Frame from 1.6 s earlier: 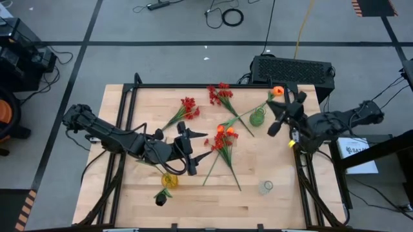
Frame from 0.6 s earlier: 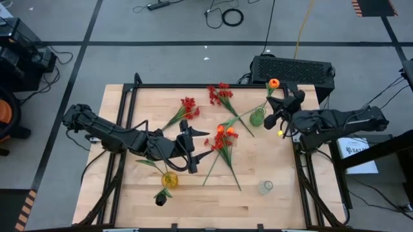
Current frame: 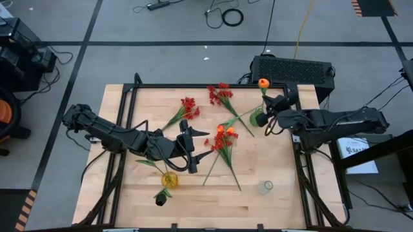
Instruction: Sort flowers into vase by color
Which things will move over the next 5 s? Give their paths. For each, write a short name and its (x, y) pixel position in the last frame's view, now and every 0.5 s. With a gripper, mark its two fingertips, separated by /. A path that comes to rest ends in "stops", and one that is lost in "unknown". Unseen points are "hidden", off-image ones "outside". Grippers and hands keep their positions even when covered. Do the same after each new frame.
yellow broom: hidden hidden hidden (360, 6) (345, 6) (351, 28) (324, 13) hidden hidden (272, 2) (274, 2)
black long-handled dustpan: hidden hidden hidden hidden hidden (408, 52) (388, 59) (378, 62) (371, 63) (353, 61) (340, 61)
robot's left gripper: (210, 134)/(213, 150) (209, 134)/(213, 151) (209, 134)/(213, 151) (209, 134)/(212, 151) (208, 135)/(211, 151) (212, 133)/(216, 148) (218, 139)/(219, 154) (213, 143)/(211, 159) (211, 136)/(212, 151) stops
robot's right gripper: (263, 96)/(263, 96) (257, 98)/(257, 98) (257, 101)/(258, 100) (255, 103)/(262, 100) (259, 105)/(268, 98) (254, 128)/(259, 118) (251, 143)/(255, 132) (249, 157)/(250, 145) (229, 169)/(232, 161) (225, 168)/(230, 161) (232, 163)/(236, 158)

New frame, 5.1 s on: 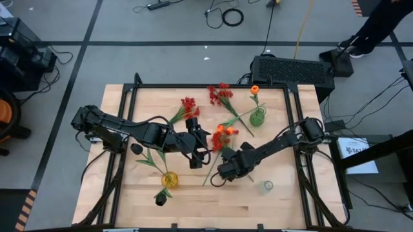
red flower bunch: (229, 149) (233, 146) (237, 143) (241, 145) (239, 148) (237, 142) (235, 131) (232, 133) (231, 141) (221, 139) (209, 135)
robot's left gripper: (210, 134)/(212, 149) (211, 136)/(213, 151) (212, 135)/(216, 150) (213, 137)/(215, 152) (213, 136)/(215, 152) (214, 138)/(217, 153) (217, 145)/(218, 162) (218, 144)/(220, 162) (221, 144)/(222, 162) (221, 145)/(222, 157) (219, 150)/(219, 151)
robot's right gripper: (233, 161)/(235, 158) (240, 150)/(241, 150) (245, 147)/(245, 147) (253, 152)/(253, 151) (249, 154)/(249, 154) (241, 148)/(242, 148) (243, 137)/(243, 137) (229, 143)/(230, 143) (222, 152)/(222, 152) (219, 150)/(219, 150) (217, 148)/(218, 145)

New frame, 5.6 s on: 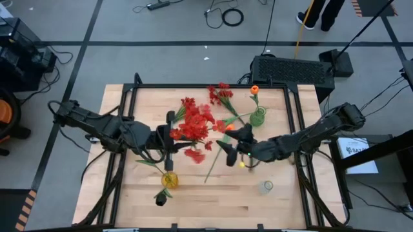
red flower bunch: (195, 130) (197, 131) (198, 133) (200, 133) (200, 133) (200, 133) (200, 133) (200, 133) (200, 133) (200, 133) (208, 131)
orange tulip: (221, 149) (221, 149) (221, 149) (221, 149) (221, 149) (221, 149) (220, 150) (221, 150) (236, 149) (252, 149) (251, 148)
robot's right gripper: (216, 141)/(222, 132) (208, 148)/(216, 143) (212, 154)/(219, 146) (215, 157)/(220, 149) (218, 160)/(215, 153) (219, 159)/(216, 154) (218, 157)/(218, 157) (218, 160)/(218, 160) (229, 163)/(229, 163) (237, 152)/(237, 152) (229, 138)/(229, 138)

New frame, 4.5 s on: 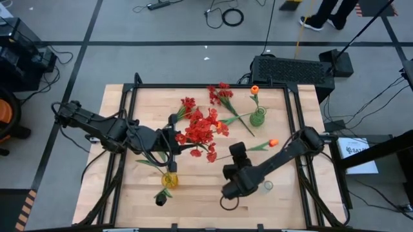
red flower bunch: (200, 133) (208, 131) (216, 128) (206, 107) (192, 81) (184, 72) (184, 88) (184, 103) (187, 112) stops
orange tulip: (252, 149) (251, 148) (251, 147) (250, 149) (249, 152) (248, 153) (247, 153) (247, 153) (242, 147) (234, 129) (233, 124)
yellow broom: (291, 4) (289, 8) (286, 13) (269, 13) (248, 12) (228, 13) (211, 18) (193, 24) (212, 48) (218, 53) (224, 53)
robot's left gripper: (199, 143)/(199, 144) (200, 146)/(200, 147) (207, 142)/(207, 143) (195, 120)/(195, 121) (179, 83)/(179, 84) (174, 95)/(174, 96) (173, 106)/(173, 106) (171, 114)/(171, 115) (164, 107)/(166, 112) (170, 94)/(172, 100) (195, 130)/(195, 139)
robot's right gripper: (237, 152)/(237, 152) (229, 138)/(229, 138) (233, 146)/(233, 146) (236, 155)/(236, 155) (236, 155)/(236, 155) (236, 155)/(236, 155) (235, 155)/(235, 155) (235, 155)/(235, 155) (232, 151)/(232, 151) (219, 132)/(219, 132) (219, 125)/(219, 125)

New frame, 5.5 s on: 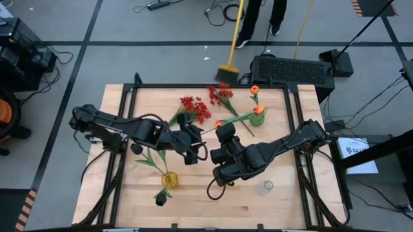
orange tulip: (233, 122) (233, 125) (233, 128) (236, 125) (240, 118) (244, 117) (247, 128) (249, 138) (251, 140) (256, 138) (270, 116)
yellow broom: (232, 53) (245, 43) (259, 34) (285, 36) (318, 46) (345, 61) (350, 74) (328, 55) (323, 55) (321, 54) (327, 50)
black long-handled dustpan: (338, 61) (338, 61) (338, 61) (338, 61) (338, 61) (338, 61) (338, 61) (338, 61) (339, 60) (339, 54) (336, 25)
robot's left gripper: (203, 130)/(205, 141) (204, 134)/(205, 137) (203, 137)/(203, 137) (194, 133)/(194, 134) (194, 125)/(194, 125) (198, 124)/(198, 124) (198, 132)/(198, 132) (206, 142)/(206, 142) (210, 145)/(210, 145) (210, 144)/(210, 145) (197, 124)/(199, 141)
robot's right gripper: (219, 125)/(219, 125) (219, 126)/(219, 126) (219, 132)/(219, 130) (227, 147)/(233, 137) (235, 167)/(242, 156) (210, 167)/(212, 157) (205, 146)/(204, 137) (228, 147)/(226, 136) (228, 152)/(226, 140) (227, 145)/(227, 144) (245, 123)/(245, 122)

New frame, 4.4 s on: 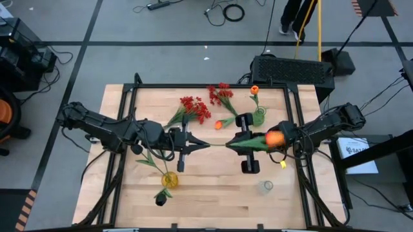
orange tulip: (253, 142) (267, 120) (276, 106) (275, 103) (274, 100) (272, 97) (269, 95) (265, 95) stops
yellow broom: (319, 55) (326, 51) (334, 44) (343, 32) (353, 20) (357, 17) (356, 26) (373, 33) (388, 54) (404, 74) (391, 72)
black long-handled dustpan: (339, 60) (336, 31) (333, 13) (329, 10) (324, 8) (322, 6) stops
robot's left gripper: (210, 145)/(210, 145) (200, 127)/(201, 142) (198, 127)/(199, 145) (200, 130)/(201, 147) (200, 130)/(201, 147) (202, 131)/(203, 147) (205, 129)/(207, 146) stops
robot's right gripper: (227, 146)/(227, 145) (238, 130)/(238, 130) (260, 104)/(260, 104) (267, 105)/(267, 105) (271, 101)/(271, 101) (269, 99)/(270, 99) (268, 96)/(268, 96) (264, 95)/(264, 95) (264, 96)/(264, 96) (262, 99)/(262, 99) (260, 101)/(266, 100)

